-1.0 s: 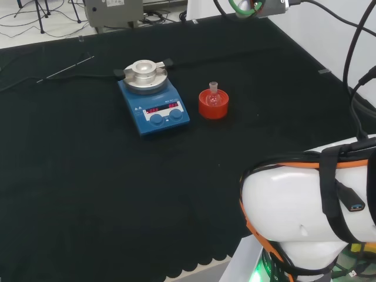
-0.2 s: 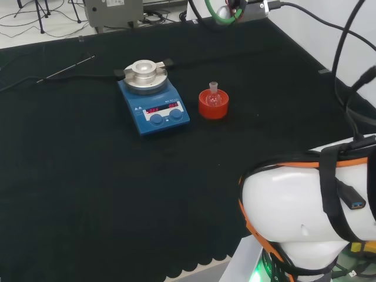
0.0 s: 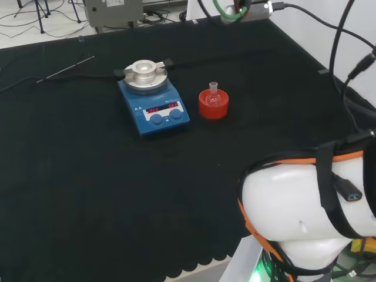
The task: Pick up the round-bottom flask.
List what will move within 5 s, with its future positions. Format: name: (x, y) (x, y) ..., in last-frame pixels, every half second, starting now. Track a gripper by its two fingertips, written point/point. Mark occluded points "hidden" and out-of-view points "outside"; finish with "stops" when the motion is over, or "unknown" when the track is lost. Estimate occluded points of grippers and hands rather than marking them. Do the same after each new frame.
robot gripper: outside outside (199, 22)/(210, 8) (189, 37)/(202, 23) (180, 52)/(193, 37) (206, 73)/(220, 56) (202, 74)/(217, 58) (207, 81)/(222, 65) (208, 87)/(222, 70) (208, 92)/(222, 76) (208, 98)/(222, 81)

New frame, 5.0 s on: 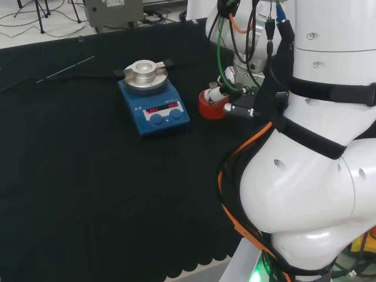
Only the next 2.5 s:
robot gripper: (208, 98)/(222, 81) (206, 96)/(219, 80) (206, 96)/(217, 82) (207, 95)/(214, 86) (207, 93)/(212, 86) (206, 87)/(211, 81)

